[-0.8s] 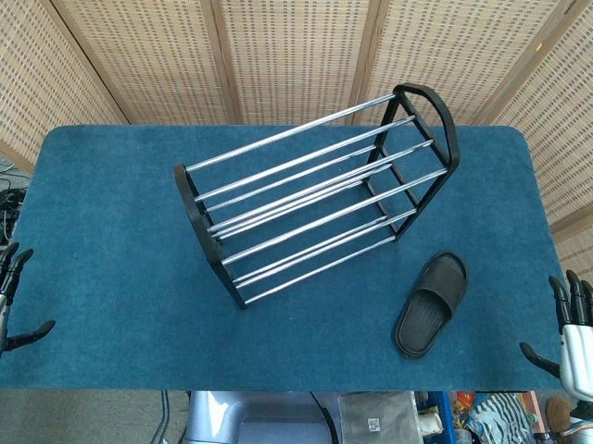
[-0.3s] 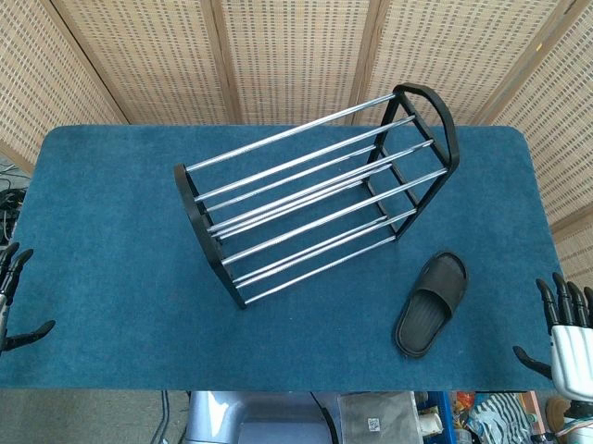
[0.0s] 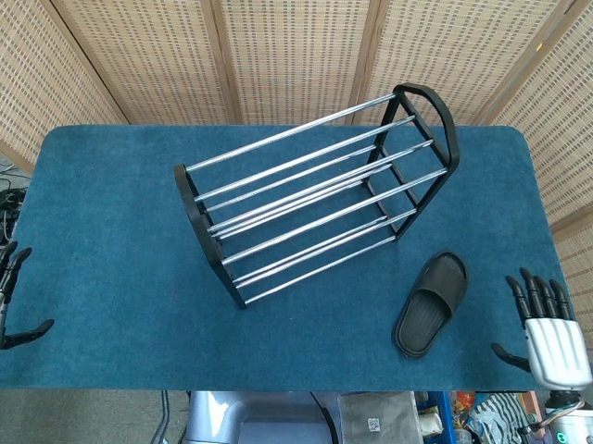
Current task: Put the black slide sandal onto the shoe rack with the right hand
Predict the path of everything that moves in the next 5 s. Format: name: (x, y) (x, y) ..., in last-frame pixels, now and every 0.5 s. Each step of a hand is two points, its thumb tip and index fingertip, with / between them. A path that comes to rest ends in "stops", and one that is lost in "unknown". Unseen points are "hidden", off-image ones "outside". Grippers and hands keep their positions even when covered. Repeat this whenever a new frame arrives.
black slide sandal: (431, 303) (431, 303) (431, 303) (443, 302) (452, 300) (453, 300) (453, 300) (453, 300) (452, 299) (447, 297) (430, 294)
right robot hand: (492, 344)/(507, 277) (432, 360)/(413, 317) (397, 359)/(369, 330) (425, 360)/(404, 336) (468, 360)/(455, 315) (474, 345)/(476, 281) (453, 329)/(471, 274) (456, 332)/(474, 282) (461, 336)/(477, 288) (461, 337)/(472, 292) (451, 335)/(453, 291)

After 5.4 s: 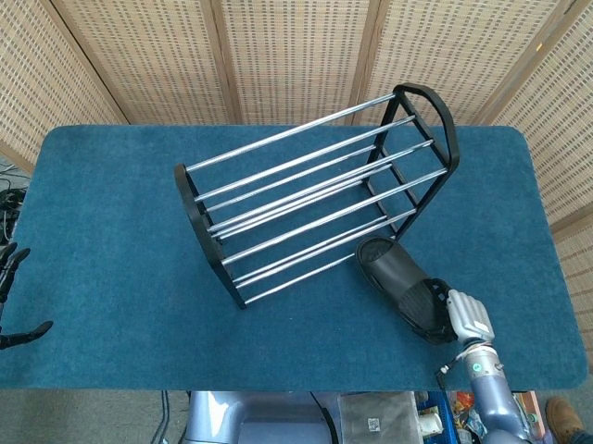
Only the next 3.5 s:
black slide sandal: (405, 289) (358, 263) (339, 243) (338, 234) (333, 229) (326, 229) stops
left robot hand: (52, 322)/(30, 249) (51, 318)/(28, 245) (49, 316)/(25, 244) (47, 313)/(22, 241) (44, 311)/(18, 239) (42, 311)/(15, 239) (42, 313)/(16, 239) (44, 315)/(19, 242)
right robot hand: (434, 332)/(427, 283) (379, 305)/(382, 259) (355, 285)/(366, 243) (349, 276)/(364, 239) (340, 269)/(363, 232) (330, 269)/(363, 225) (340, 280)/(369, 230) (361, 296)/(386, 241)

